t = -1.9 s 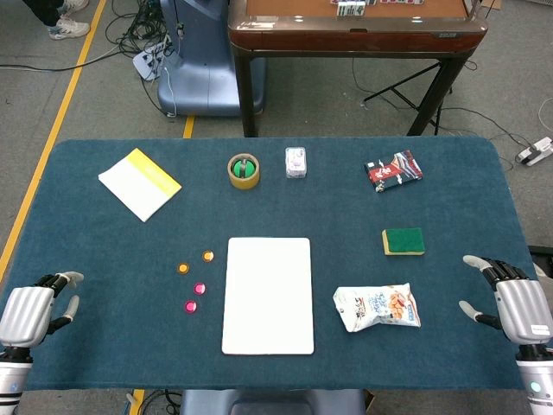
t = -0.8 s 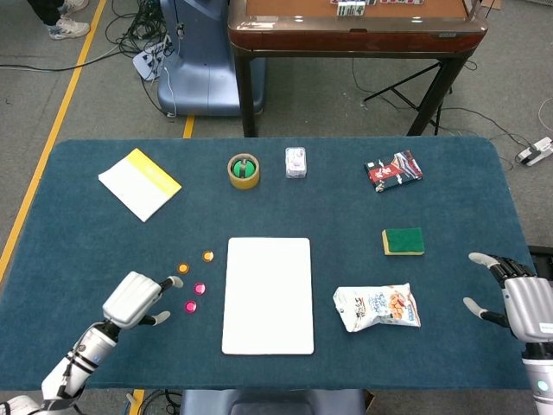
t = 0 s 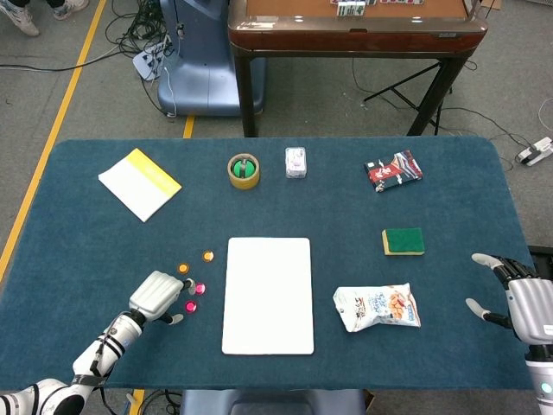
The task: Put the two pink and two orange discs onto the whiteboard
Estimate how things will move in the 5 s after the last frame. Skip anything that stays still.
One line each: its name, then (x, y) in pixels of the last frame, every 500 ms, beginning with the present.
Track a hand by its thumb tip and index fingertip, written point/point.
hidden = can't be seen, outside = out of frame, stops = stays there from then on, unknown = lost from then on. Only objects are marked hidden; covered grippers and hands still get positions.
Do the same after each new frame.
pink disc: (190, 306) (190, 306) (190, 306) (190, 306) (190, 306) (190, 306) (191, 306) (196, 306) (219, 311) (236, 317) (239, 320)
left robot hand: (182, 316)/(192, 293) (186, 316)/(195, 295) (189, 317)/(196, 297) (189, 315)/(195, 297) (189, 315)/(195, 298) (188, 314)/(194, 299) (189, 314)/(194, 299) (195, 314)/(200, 299) (216, 319)/(223, 305) (231, 321)/(242, 303) (223, 309)/(237, 288)
right robot hand: (467, 299)/(472, 257) (467, 299)/(473, 256) (467, 299)/(473, 256) (467, 299)/(473, 256) (467, 299)/(473, 256) (467, 298)/(473, 256) (467, 298)/(473, 256) (470, 298)/(476, 256) (475, 299)/(483, 255) stops

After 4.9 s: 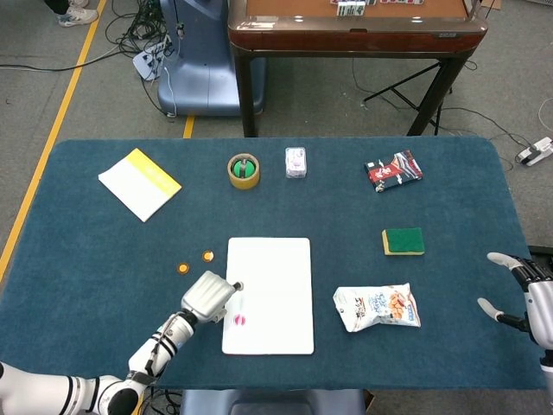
pink disc: hidden hidden (200, 288) (200, 288) (199, 289) (206, 291) (225, 296) (239, 300) (244, 297) stops
left robot hand: (226, 311)/(241, 289) (212, 302)/(222, 284) (202, 297)/(209, 281) (199, 297)/(205, 281) (197, 297)/(203, 282) (204, 298)/(210, 284) (222, 303)/(229, 289) (235, 308)/(244, 293) (223, 295)/(236, 270) (201, 284)/(209, 264) (183, 276)/(187, 259)

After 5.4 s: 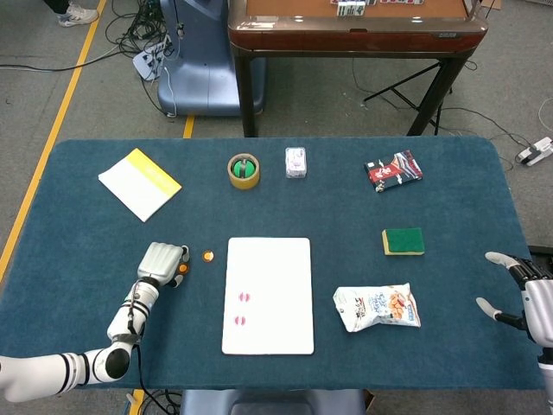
orange disc: (183, 268) (183, 268) (184, 269) (204, 263) (230, 255) (256, 256) (271, 257) stops
left robot hand: (181, 276)/(185, 261) (181, 276)/(184, 262) (182, 277)/(185, 263) (202, 270)/(206, 256) (227, 262)/(232, 248) (253, 264)/(259, 248) (267, 265)/(275, 249) (253, 263)/(261, 238) (213, 261)/(220, 240) (204, 262)/(210, 242) (205, 264)/(210, 247)
right robot hand: (477, 298)/(486, 255) (477, 298)/(486, 255) (478, 298)/(487, 255) (480, 299)/(490, 256) (482, 300)/(493, 257) (493, 302)/(505, 257) (507, 301)/(525, 257) (503, 301)/(520, 257) (493, 300)/(507, 257) stops

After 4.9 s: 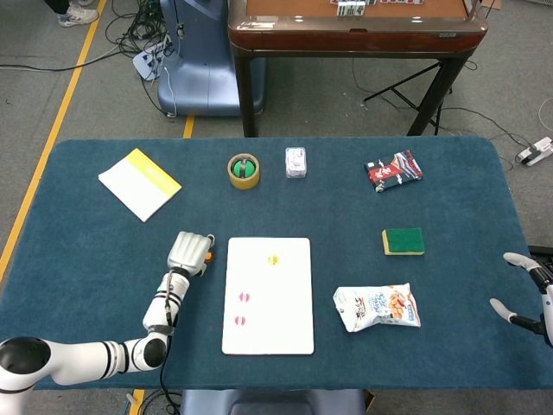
orange disc: (208, 256) (208, 256) (208, 256) (210, 256) (217, 257) (254, 262) (280, 272) stops
left robot hand: (206, 265)/(211, 246) (205, 263)/(209, 247) (207, 264)/(211, 248) (209, 264)/(213, 248) (216, 264)/(220, 249) (251, 270)/(258, 255) (276, 280)/(286, 262) (273, 281)/(288, 253) (241, 272)/(254, 241) (170, 265)/(179, 234) (109, 279)/(113, 249)
right robot hand: (491, 300)/(504, 256) (490, 299)/(503, 256) (490, 299)/(503, 256) (491, 299)/(504, 256) (492, 299)/(505, 256) (498, 300)/(512, 256) (508, 301)/(526, 257) (507, 301)/(525, 257) (500, 301)/(515, 257) (487, 300)/(499, 256) (479, 299)/(488, 256)

